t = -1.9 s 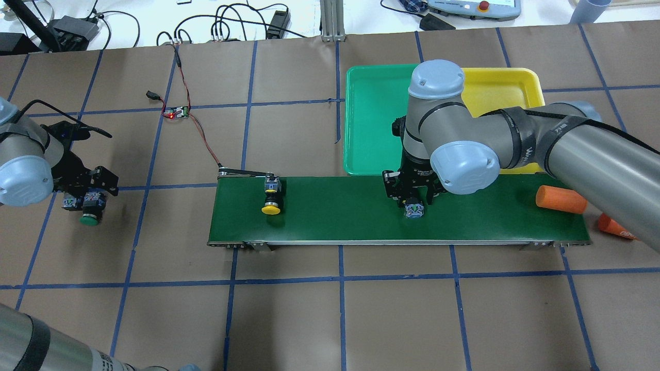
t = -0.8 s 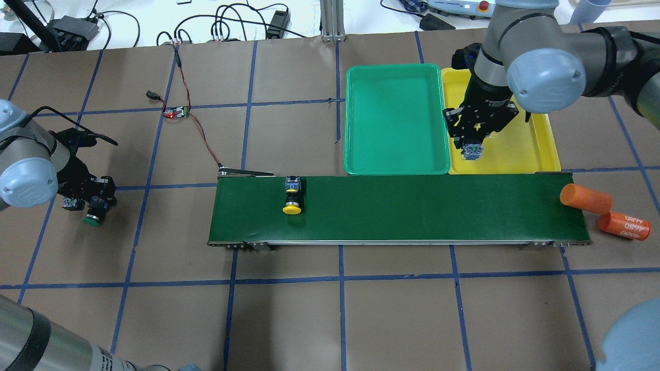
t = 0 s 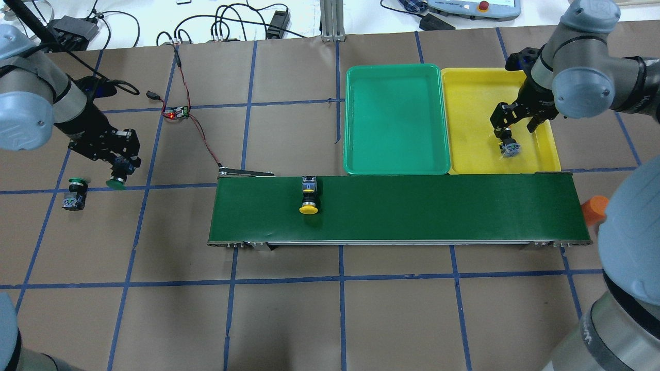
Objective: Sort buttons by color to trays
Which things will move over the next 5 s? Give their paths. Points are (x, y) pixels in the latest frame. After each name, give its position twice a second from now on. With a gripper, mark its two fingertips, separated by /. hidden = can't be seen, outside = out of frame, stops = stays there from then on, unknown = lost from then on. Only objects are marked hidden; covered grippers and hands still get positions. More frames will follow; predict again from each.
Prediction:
yellow push button: (308, 196) (319, 196) (329, 196) (339, 196) (349, 196) (358, 196) (367, 196) (377, 196) (387, 196) (396, 196) (404, 196)
green push button: (120, 172) (174, 167) (219, 181) (229, 193) (238, 194) (247, 194) (256, 194) (265, 194) (275, 194) (283, 194) (292, 194)
robot's left gripper: (123, 168)/(139, 167) (177, 160)/(193, 158) (219, 177)/(235, 174) (227, 187)/(244, 184) (211, 185)/(247, 179) (142, 159)/(183, 152) (80, 163)/(118, 157) (57, 183)/(93, 180) (58, 195)/(92, 192) (66, 199)/(87, 198) (67, 191)/(83, 191)
robot's right gripper: (499, 133)/(527, 129) (505, 134)/(542, 130) (507, 168)/(548, 164) (502, 172)/(543, 169) (493, 175)/(532, 169) (490, 175)/(530, 172) (481, 175)/(521, 176) (479, 175)/(518, 177) stops

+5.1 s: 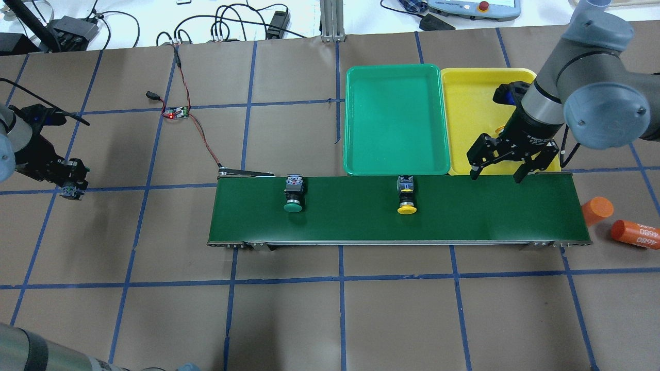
yellow push button: (406, 196) (416, 195) (424, 195) (433, 195) (443, 195) (453, 195) (463, 195) (473, 195) (483, 183) (495, 162) (496, 130)
green push button: (294, 194) (303, 194) (311, 194) (320, 194) (329, 194) (339, 194) (348, 193) (358, 193) (367, 193) (377, 193) (388, 193)
green push button: (73, 184) (135, 167) (194, 177) (212, 189) (220, 191) (226, 189) (231, 187) (236, 185) (240, 184) (245, 184) (252, 184)
robot's left gripper: (71, 186)/(88, 187) (129, 167)/(146, 167) (194, 180)/(212, 179) (207, 194)/(224, 193) (213, 196)/(229, 194) (220, 193)/(237, 191) (217, 187)/(253, 183) (192, 150)/(235, 147) (139, 141)/(192, 141) (129, 161)/(184, 161) (131, 164)/(186, 163)
robot's right gripper: (474, 175)/(514, 179) (463, 175)/(503, 177) (458, 176)/(498, 178) (457, 179)/(496, 182) (450, 176)/(488, 181) (450, 180)/(488, 185) (456, 185)/(495, 189) (457, 187)/(496, 190) (466, 190)/(490, 192) (486, 177)/(501, 177) (488, 124)/(502, 123)

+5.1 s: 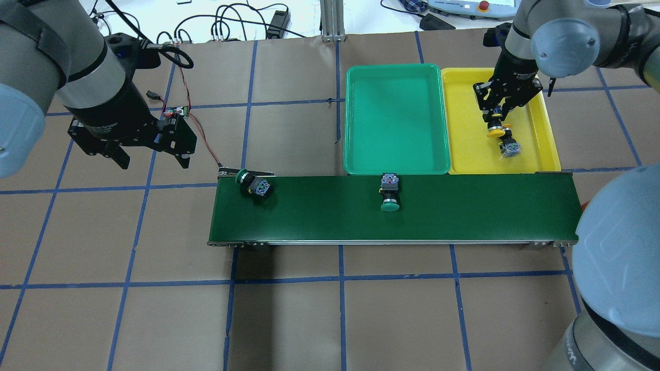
yellow push button: (495, 121) (488, 130) (487, 131) (487, 131) (487, 131) (487, 131) (487, 131) (487, 131) hidden hidden hidden
green push button: (390, 193) (399, 193) (409, 193) (419, 193) (429, 193) (438, 193) (448, 193) (456, 193) (466, 192) (475, 180) (466, 150)
green push button: (255, 184) (264, 184) (273, 184) (282, 184) (291, 184) (300, 184) (309, 184) (318, 184) (327, 184) (336, 184) (345, 184)
robot's right gripper: (487, 118)/(501, 118) (485, 119)/(503, 118) (486, 116)/(525, 114) (485, 157)/(524, 156) (458, 169)/(497, 174) (450, 178)/(489, 184) (450, 181)/(489, 186) (448, 187)/(487, 193) (449, 189)/(484, 194) (462, 186)/(479, 188) (461, 146)/(478, 148)

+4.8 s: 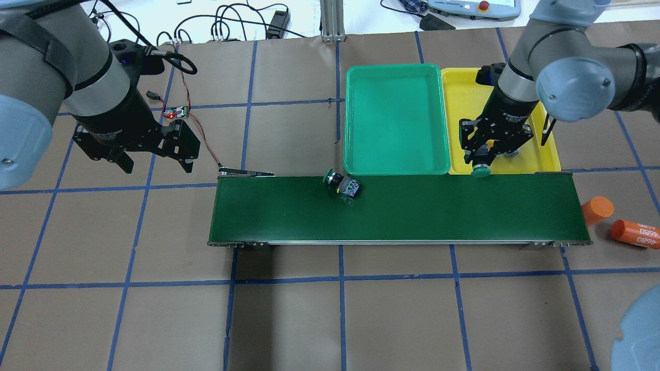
green push button: (481, 161) (435, 127) (412, 127) stops
green push button: (342, 184) (351, 184) (359, 184) (369, 184) (378, 184) (387, 184) (395, 184) (404, 184) (413, 184) (423, 184) (433, 184)
robot's right gripper: (467, 160)/(485, 162) (425, 124)/(441, 126) (405, 123)/(423, 126) (439, 112)/(476, 115) (496, 155)/(534, 152) (487, 173)/(524, 177) (474, 175)/(511, 181) (462, 178)/(497, 177) (474, 182)/(504, 169) (487, 186)/(506, 162) (488, 186)/(501, 157)

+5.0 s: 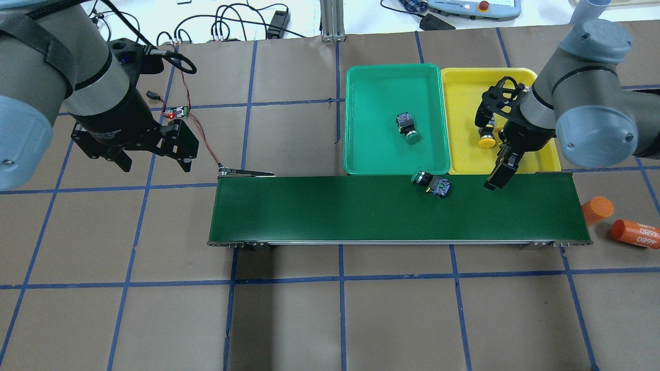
green push button: (432, 184) (441, 184) (450, 184) (460, 183) (467, 181) (473, 169) (470, 133) (434, 96) (415, 111) (396, 127) (388, 133)
robot's right gripper: (488, 186)/(501, 157) (483, 194)/(497, 166) (473, 198)/(487, 169) (472, 198)/(485, 170) (473, 193)/(482, 174) (475, 186)/(482, 173) (478, 141)/(488, 130) (428, 104)/(442, 96) (396, 117)/(411, 114) (372, 115)/(406, 115) (411, 102)/(450, 97)

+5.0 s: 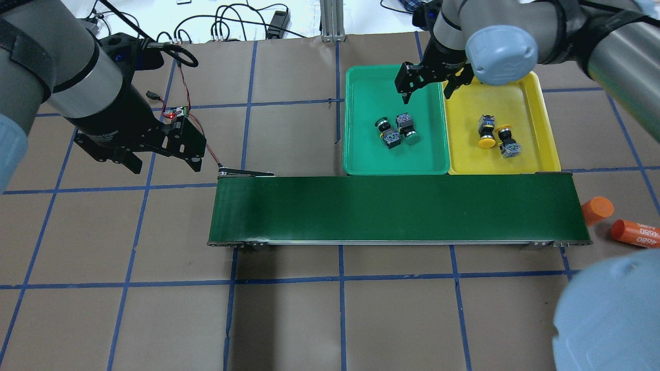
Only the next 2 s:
robot's right gripper: (408, 101)/(447, 97) (444, 126)/(491, 116) (457, 94)/(509, 85) (458, 94)/(510, 86) (471, 91)/(524, 87)

